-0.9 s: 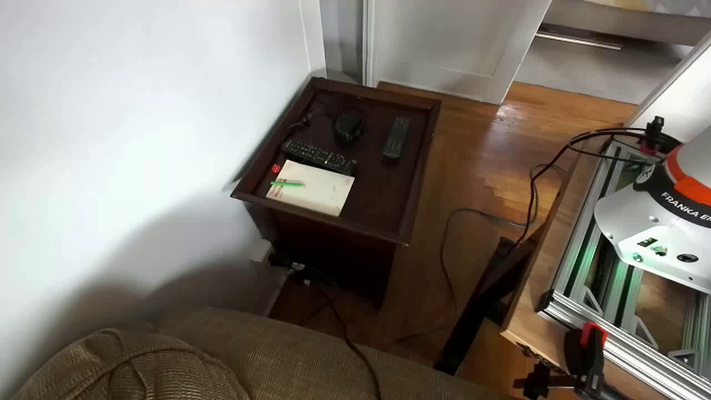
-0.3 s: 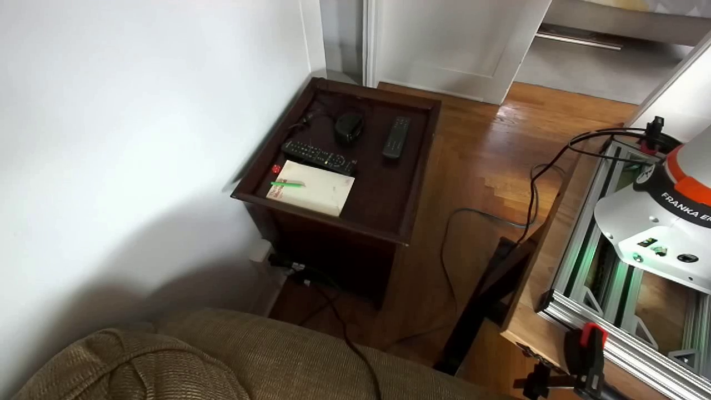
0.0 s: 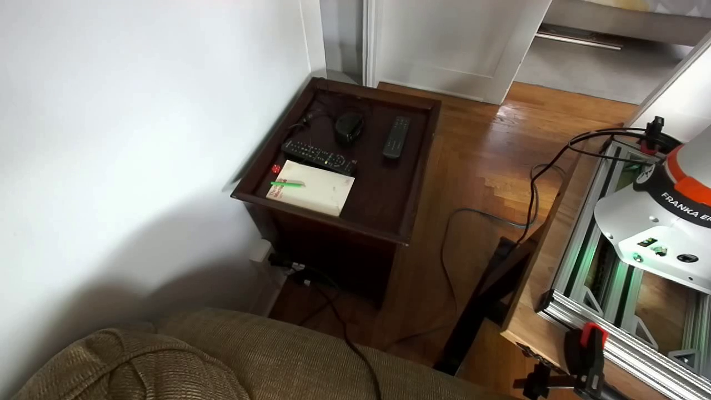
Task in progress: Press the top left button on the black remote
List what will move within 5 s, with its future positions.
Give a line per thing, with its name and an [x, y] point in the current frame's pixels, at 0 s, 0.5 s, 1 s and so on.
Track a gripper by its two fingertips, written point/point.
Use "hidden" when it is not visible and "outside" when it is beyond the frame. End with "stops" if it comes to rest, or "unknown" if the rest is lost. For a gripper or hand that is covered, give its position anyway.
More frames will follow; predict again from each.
gripper: outside outside [496, 13]/[465, 29] [476, 58]/[444, 70] [472, 72]/[440, 84] [467, 83]/[435, 93] [436, 114]/[419, 117] [410, 120]/[409, 120] stops

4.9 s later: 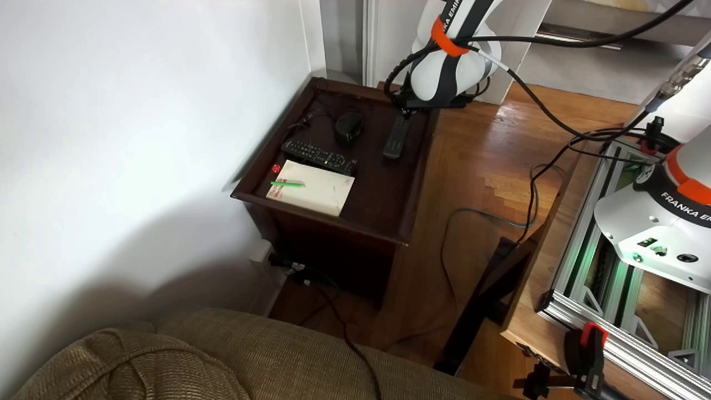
gripper: [406, 117]/[405, 117] [406, 119]/[406, 119] [405, 118]/[405, 118] [405, 118]/[405, 118] [406, 119]/[406, 119] [406, 119]/[406, 119] [406, 120]/[406, 120] [406, 121]/[406, 121] [406, 120]/[406, 120] [408, 108]/[408, 108] [416, 89]/[409, 91]

